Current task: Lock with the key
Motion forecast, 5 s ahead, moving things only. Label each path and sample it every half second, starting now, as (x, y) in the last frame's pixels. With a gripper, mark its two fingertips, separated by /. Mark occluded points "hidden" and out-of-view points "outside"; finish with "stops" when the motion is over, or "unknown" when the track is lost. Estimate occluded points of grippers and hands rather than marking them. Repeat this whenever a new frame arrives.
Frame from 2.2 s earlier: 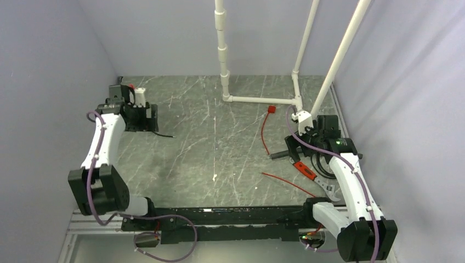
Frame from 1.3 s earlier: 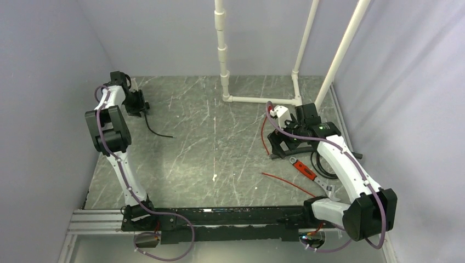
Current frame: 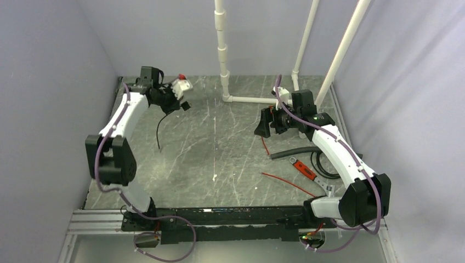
black cable padlock: (170, 118) (187, 127) (200, 131) (205, 131) (210, 125) (214, 114) (215, 113) (214, 113) (214, 114) (218, 107) (227, 91)
robot's left gripper: (180, 108)/(180, 108) (206, 132)/(206, 132) (217, 142)/(217, 142) (218, 142)/(218, 142) (200, 106)/(201, 129) (171, 97)/(179, 115) (174, 104)/(178, 117) (180, 105)/(182, 113) (185, 107)/(186, 114) (197, 105)/(197, 105) (220, 89)/(220, 89)
robot's right gripper: (255, 132)/(270, 126) (239, 138)/(251, 133) (221, 146)/(230, 138) (223, 150)/(225, 149) (229, 143)/(230, 142) (237, 131)/(238, 128) (238, 129)/(239, 126) (237, 130)/(238, 127) (237, 130)/(238, 127) (235, 124)/(237, 121) (231, 108)/(232, 105)

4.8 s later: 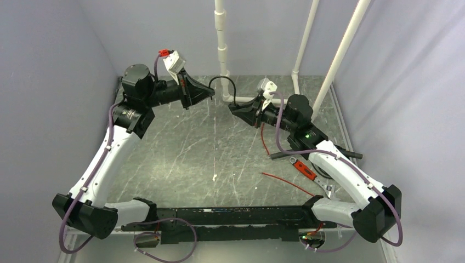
black cable padlock: (226, 92) (230, 89) (230, 89) (230, 89) (228, 89) (226, 89) (226, 90) (224, 89) (221, 90) (218, 93) (212, 86)
robot's left gripper: (214, 91)/(214, 91) (225, 87)/(225, 87) (227, 88)/(227, 88) (227, 90)/(227, 90) (226, 92)/(226, 92) (222, 92)/(222, 92) (225, 96)/(225, 96) (223, 99)/(223, 99) (217, 94)/(218, 108) (226, 96)/(226, 104) (226, 100)/(226, 100)
robot's right gripper: (233, 111)/(234, 108) (229, 108)/(231, 105) (229, 107)/(231, 104) (228, 108)/(229, 105) (226, 109)/(228, 107) (226, 108)/(228, 106) (225, 109)/(227, 106) (225, 111)/(227, 109) (226, 108)/(227, 105) (221, 112)/(222, 109) (219, 114)/(221, 107)

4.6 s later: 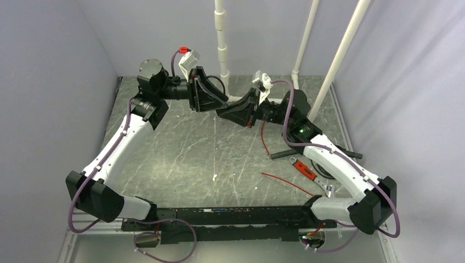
black cable padlock: (217, 94) (210, 84) (205, 77) (208, 79) (210, 80) (209, 81) (211, 81) (213, 82) (215, 82) (215, 80) (212, 77)
robot's left gripper: (227, 98)/(227, 104) (222, 95)/(222, 95) (215, 82)/(215, 82) (219, 86)/(219, 86) (220, 85)/(220, 85) (219, 82)/(219, 82) (221, 86)/(221, 86) (226, 91)/(226, 91) (226, 91)/(226, 91) (226, 88)/(226, 88) (221, 77)/(221, 77)
robot's right gripper: (221, 113)/(221, 110) (221, 109)/(226, 97) (223, 108)/(226, 100) (216, 113)/(215, 108) (215, 111)/(215, 110) (219, 106)/(220, 105) (228, 112)/(228, 100) (225, 109)/(223, 101) (222, 111)/(220, 108) (221, 107)/(221, 107) (222, 96)/(222, 96)

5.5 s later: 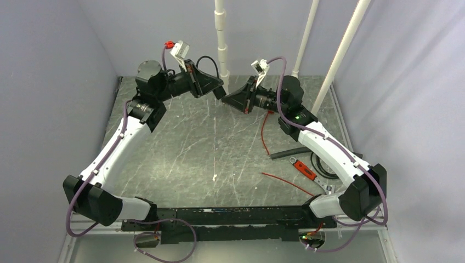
robot's left gripper: (222, 80)/(222, 81) (222, 79)/(222, 80) (222, 81)/(222, 81) (222, 80)/(222, 80) (222, 78)/(222, 78) (223, 79)/(223, 80) (223, 73)/(223, 73) (223, 75)/(223, 75) (224, 76)/(224, 76) (223, 82)/(223, 83) (231, 89)/(231, 89)
robot's right gripper: (221, 100)/(222, 99) (222, 109)/(227, 96) (220, 107)/(223, 97) (220, 102)/(220, 100) (222, 102)/(222, 101) (222, 104)/(222, 103) (221, 97)/(221, 97) (226, 99)/(226, 99) (224, 106)/(224, 104) (229, 107)/(233, 93) (216, 109)/(219, 100)

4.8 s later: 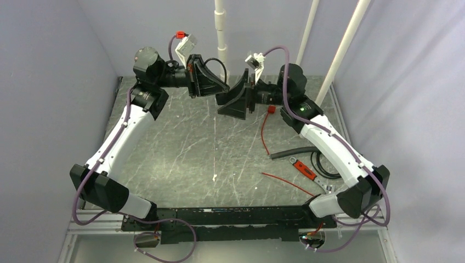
black cable padlock: (218, 82) (222, 83) (224, 86) (226, 91) (227, 94) (226, 94) (226, 89) (234, 69) (236, 61) stops
small silver keys: (223, 111) (226, 113) (228, 115) (230, 118) (231, 121) (227, 120) (224, 115) (228, 95) (229, 88) stops
robot's left gripper: (229, 88)/(229, 88) (232, 92)/(232, 93) (227, 81)/(227, 89) (228, 76)/(227, 83) (231, 82)/(231, 82) (232, 82)/(232, 82) (223, 66)/(223, 75) (214, 77)/(216, 86) (227, 85)/(228, 90) (230, 90)/(230, 90) (230, 86)/(230, 86)
robot's right gripper: (218, 110)/(221, 98) (216, 104)/(217, 99) (219, 107)/(220, 105) (220, 110)/(221, 107) (223, 110)/(223, 107) (221, 111)/(222, 106) (221, 105)/(222, 103) (228, 74)/(230, 72) (225, 75)/(226, 73) (225, 77)/(225, 74) (226, 72)/(228, 71)

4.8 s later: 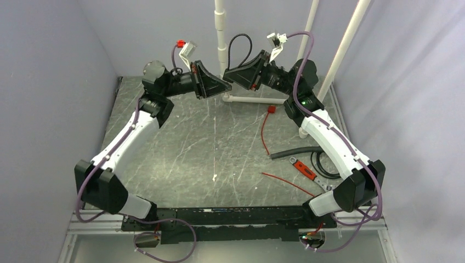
black cable padlock: (236, 60) (238, 62) (241, 62) (244, 56) (228, 70) (210, 87) (192, 104) (194, 107) stops
small silver keys: (230, 89) (233, 95) (234, 101) (218, 118) (199, 120) (181, 120) (163, 120) (167, 104) (189, 104) hidden hidden
robot's left gripper: (231, 87)/(231, 87) (235, 92)/(235, 92) (236, 96)/(236, 96) (222, 119)/(222, 119) (166, 109)/(166, 109) (163, 117)/(163, 117) (163, 117)/(163, 117) (165, 100)/(165, 100) (192, 101)/(192, 101) (191, 102)/(201, 100) (185, 75)/(199, 74)
robot's right gripper: (226, 73)/(227, 71) (229, 76)/(229, 74) (231, 78)/(231, 76) (234, 66)/(236, 64) (198, 116)/(200, 116) (190, 111)/(193, 111) (189, 114)/(195, 112) (195, 112)/(206, 108) (227, 119)/(239, 115) (250, 121)/(263, 119) (262, 118)/(272, 119)

